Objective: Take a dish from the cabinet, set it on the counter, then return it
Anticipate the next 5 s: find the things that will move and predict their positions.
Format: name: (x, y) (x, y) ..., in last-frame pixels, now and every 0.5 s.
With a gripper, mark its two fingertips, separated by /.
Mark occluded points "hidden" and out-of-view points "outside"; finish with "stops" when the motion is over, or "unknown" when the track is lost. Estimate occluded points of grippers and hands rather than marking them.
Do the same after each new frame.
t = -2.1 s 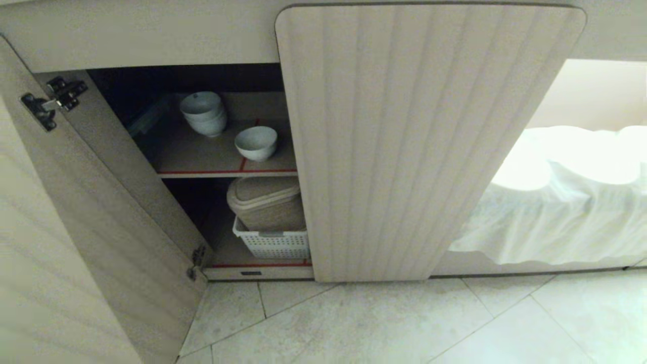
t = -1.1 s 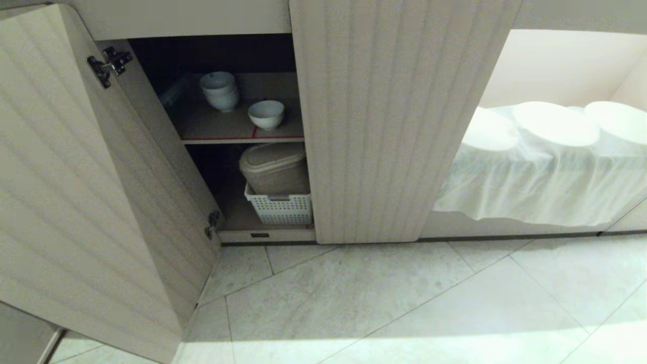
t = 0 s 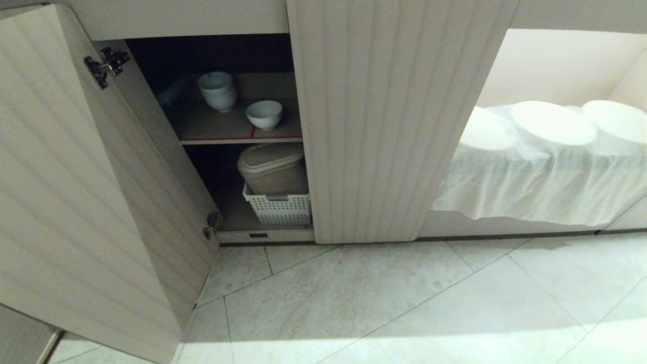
ribbed beige cabinet door: (87, 186) (93, 188) (109, 182) (126, 176) (133, 176) stops
robot's left gripper: outside outside outside outside outside outside outside outside outside outside (0, 324)/(2, 324)

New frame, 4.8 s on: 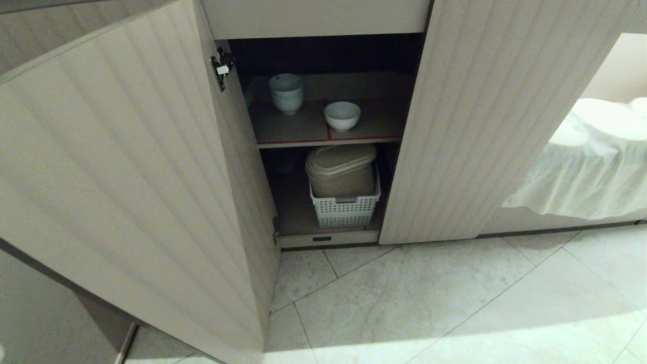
ribbed beige cabinet door: (133, 176) (133, 176) (133, 176) (133, 176) (133, 176) (136, 176) (137, 175) (138, 175) (141, 175) (148, 174) (156, 173)
robot's left gripper: outside (26, 291)/(28, 291) (54, 272)/(56, 272) (70, 274)/(71, 274) (87, 285)/(88, 285) (108, 291)/(109, 290) (114, 292)/(115, 292) (121, 303)/(122, 303) (133, 302)/(135, 302) (150, 279)/(151, 279) (172, 270)/(173, 270)

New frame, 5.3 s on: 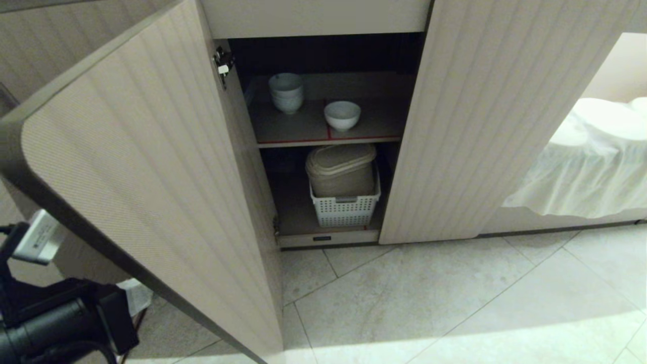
ribbed beige cabinet door: (161, 173) (189, 170) (218, 168) (248, 163) (278, 156) (309, 146) (322, 134) (324, 124) (321, 116) (316, 110) (316, 109)
robot's left gripper: (182, 262)/(184, 262) (205, 243)/(206, 243) (231, 228)/(232, 228) (250, 213)/(251, 213) (272, 196)/(273, 196) (294, 173)/(295, 173) (313, 154)/(314, 153) (327, 139)/(328, 139) (332, 129)/(333, 129) (322, 121)/(323, 121) (312, 122)/(313, 121)

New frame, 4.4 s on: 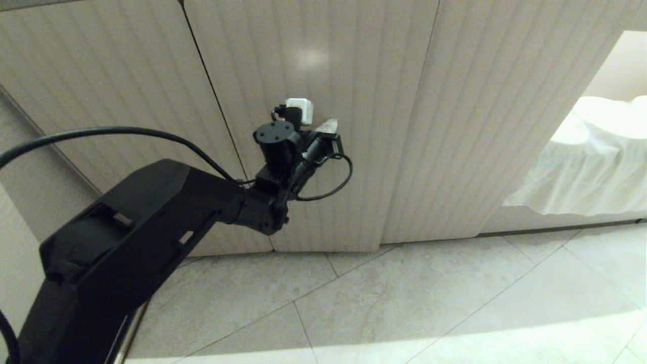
robot's left gripper: (324, 121)/(325, 121) (314, 120)/(315, 120) (300, 135)/(301, 134) (251, 138)/(253, 138) (203, 166)/(205, 166) (151, 248)/(152, 248) (76, 341)/(78, 342) outside outside stops

